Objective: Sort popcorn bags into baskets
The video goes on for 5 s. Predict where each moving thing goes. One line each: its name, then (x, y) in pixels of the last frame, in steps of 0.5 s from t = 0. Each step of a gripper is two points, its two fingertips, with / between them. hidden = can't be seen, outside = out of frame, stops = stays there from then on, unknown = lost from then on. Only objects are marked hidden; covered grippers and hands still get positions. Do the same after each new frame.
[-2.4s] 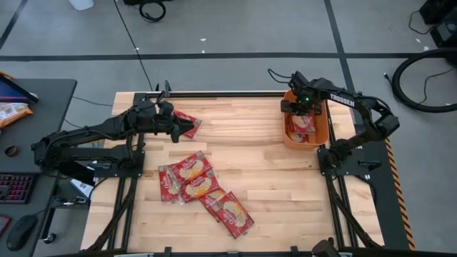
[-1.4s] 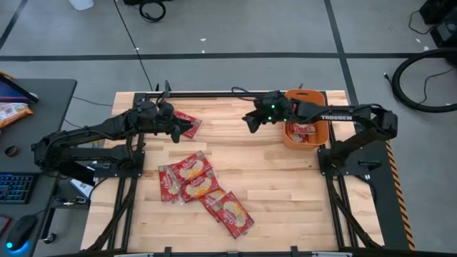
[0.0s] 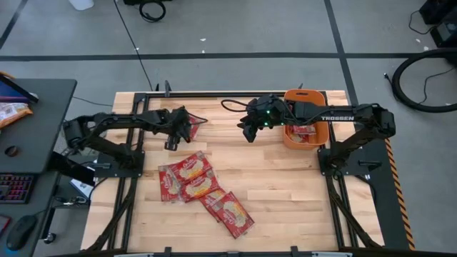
red popcorn bag: (184, 124) (184, 124) (185, 125) (198, 127) (215, 131) (221, 133) (222, 135) (228, 134) (269, 120) (294, 119) (296, 124)
robot's left gripper: (183, 128)/(181, 137) (180, 126)/(178, 135) (178, 129)/(178, 130) (193, 133)/(193, 133) (210, 134)/(210, 134) (215, 136)/(215, 137) (218, 136)/(218, 136) (217, 131)/(217, 136) (214, 130)/(215, 138) stops
robot's right gripper: (237, 125)/(240, 121) (237, 125)/(240, 120) (236, 124)/(238, 119) (235, 132)/(235, 125) (231, 129)/(231, 120) (231, 138)/(230, 129) (228, 137)/(227, 131) (231, 135)/(231, 134) (268, 112)/(269, 111) (297, 106)/(298, 105) (305, 119)/(306, 116)

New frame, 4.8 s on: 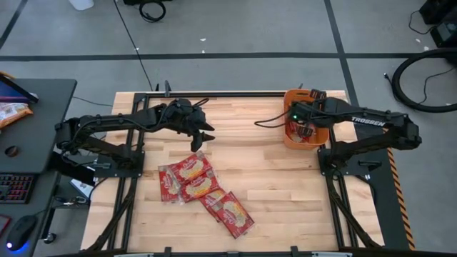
red popcorn bag: (190, 168) (190, 168) (190, 168) (190, 168) (190, 168) (189, 168) (188, 168) (190, 168) (202, 172) (225, 155) (234, 143)
robot's left gripper: (215, 130)/(216, 138) (212, 138)/(213, 145) (212, 140)/(212, 147) (186, 163)/(184, 172) (193, 164)/(195, 173) (195, 171)/(198, 181) (193, 173)/(195, 182) (192, 178)/(192, 178) (203, 175)/(203, 175) (222, 159)/(222, 159) (232, 144)/(232, 144)
robot's right gripper: (306, 110)/(306, 109) (312, 131)/(315, 126) (312, 134)/(316, 130) (285, 112)/(289, 109) (272, 113)/(275, 109) (275, 117)/(278, 112) (277, 117)/(280, 113) (271, 118)/(274, 113) (256, 133)/(257, 126) (245, 147)/(243, 137) (246, 140)/(242, 129)

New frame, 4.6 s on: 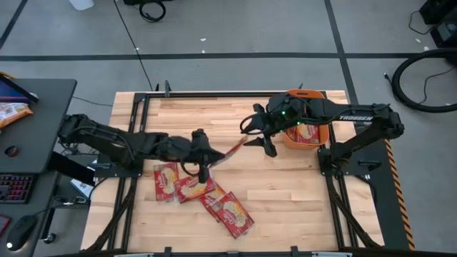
red popcorn bag: (229, 152) (236, 140) (242, 134) (269, 122) (295, 111) (295, 117) (296, 121) stops
robot's left gripper: (225, 156)/(225, 157) (232, 142)/(232, 143) (232, 135)/(232, 138) (230, 131)/(232, 140) (229, 133)/(231, 142) (226, 139)/(227, 147) (223, 140)/(225, 148) (209, 147)/(212, 155) (189, 174)/(193, 180) (190, 198)/(192, 205) (193, 194)/(196, 201)
robot's right gripper: (244, 146)/(242, 134) (246, 137)/(243, 128) (247, 131)/(247, 130) (274, 120)/(274, 118) (292, 100)/(293, 99) (298, 103)/(299, 102) (307, 130)/(308, 126) (311, 138)/(313, 133) (288, 108)/(290, 103) (281, 105)/(283, 100) (280, 107)/(282, 101)

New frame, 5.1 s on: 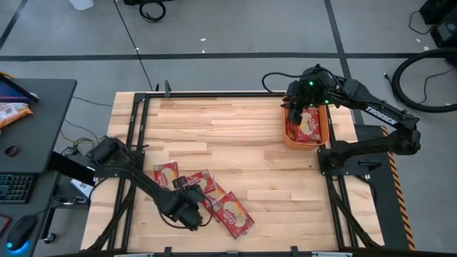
red popcorn bag: (195, 186) (192, 184) (193, 187) (214, 170) (234, 153) (236, 141) (239, 142) (240, 143) (274, 127) (297, 113) (298, 121)
robot's left gripper: (193, 193)/(196, 201) (190, 194)/(192, 201) (190, 196)/(190, 196) (204, 179)/(204, 179) (226, 159)/(226, 159) (231, 148)/(231, 148) (232, 149)/(232, 149) (233, 148)/(233, 148) (225, 146)/(227, 153) (222, 149)/(224, 155) (218, 150)/(220, 156)
robot's right gripper: (280, 106)/(282, 101) (280, 107)/(282, 102) (276, 113)/(277, 107) (254, 130)/(253, 121) (255, 147)/(251, 137) (251, 136)/(248, 126) (251, 136)/(247, 126) (247, 140)/(246, 138) (281, 123)/(280, 120) (301, 103)/(301, 101) (308, 121)/(309, 117)

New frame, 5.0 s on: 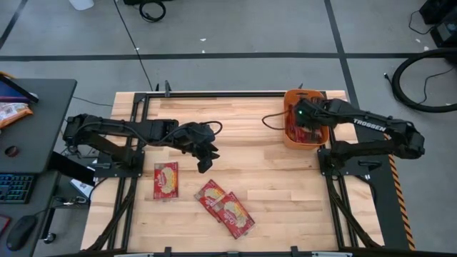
red popcorn bag: (166, 181) (166, 181) (166, 181) (166, 181) (166, 181) (166, 181) (171, 180) (179, 177) (187, 163) (197, 141) (205, 133)
robot's left gripper: (218, 150)/(220, 156) (204, 154)/(207, 160) (185, 173)/(187, 179) (165, 183)/(171, 187) (156, 181)/(161, 183) (152, 181)/(158, 182) (162, 186)/(167, 186) (167, 183)/(168, 183) (181, 162)/(181, 162) (191, 147)/(191, 147) (199, 140)/(199, 140)
robot's right gripper: (308, 121)/(309, 117) (313, 134)/(316, 128) (301, 124)/(304, 118) (291, 122)/(294, 116) (288, 125)/(291, 119) (287, 126)/(289, 120) (285, 125)/(287, 119) (283, 124)/(285, 117) (259, 129)/(260, 124) (236, 130)/(236, 125) (227, 133)/(227, 128)

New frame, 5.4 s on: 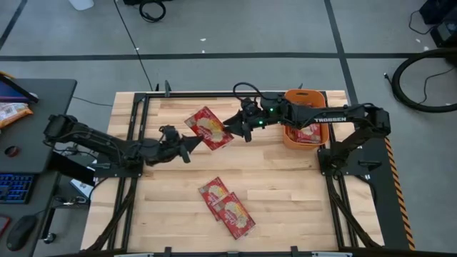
red popcorn bag: (209, 128) (218, 128) (231, 131) (267, 123) (304, 115) (305, 119) (304, 122) stops
robot's left gripper: (204, 137)/(204, 137) (212, 136)/(212, 136) (212, 136)/(214, 140) (211, 136)/(214, 140) (212, 138)/(214, 142) (213, 146)/(215, 150) (214, 151)/(216, 155) (207, 172)/(208, 178) (217, 198)/(215, 206) (227, 222)/(224, 230) (227, 210)/(222, 220)
robot's right gripper: (223, 129)/(223, 124) (222, 130)/(222, 126) (232, 131)/(232, 129) (284, 113)/(285, 112) (307, 116)/(308, 115) (314, 124)/(318, 123) (316, 125)/(322, 125) (302, 118)/(306, 116) (288, 117)/(291, 113) (284, 130)/(286, 125) (284, 132)/(286, 127)

